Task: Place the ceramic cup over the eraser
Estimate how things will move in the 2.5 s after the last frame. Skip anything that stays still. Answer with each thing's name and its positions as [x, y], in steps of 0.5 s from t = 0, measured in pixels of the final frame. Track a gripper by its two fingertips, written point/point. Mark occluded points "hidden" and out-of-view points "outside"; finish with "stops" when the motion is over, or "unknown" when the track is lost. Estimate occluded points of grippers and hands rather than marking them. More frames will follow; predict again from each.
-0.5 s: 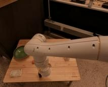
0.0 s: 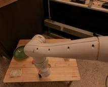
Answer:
white ceramic cup: [45, 72] [42, 72] [41, 72] stops
robot's right gripper: [45, 71]/[43, 71] [41, 71]/[40, 72] [40, 70]/[39, 71] [39, 70]/[38, 70] [40, 68]/[36, 71] [44, 66]/[33, 75]

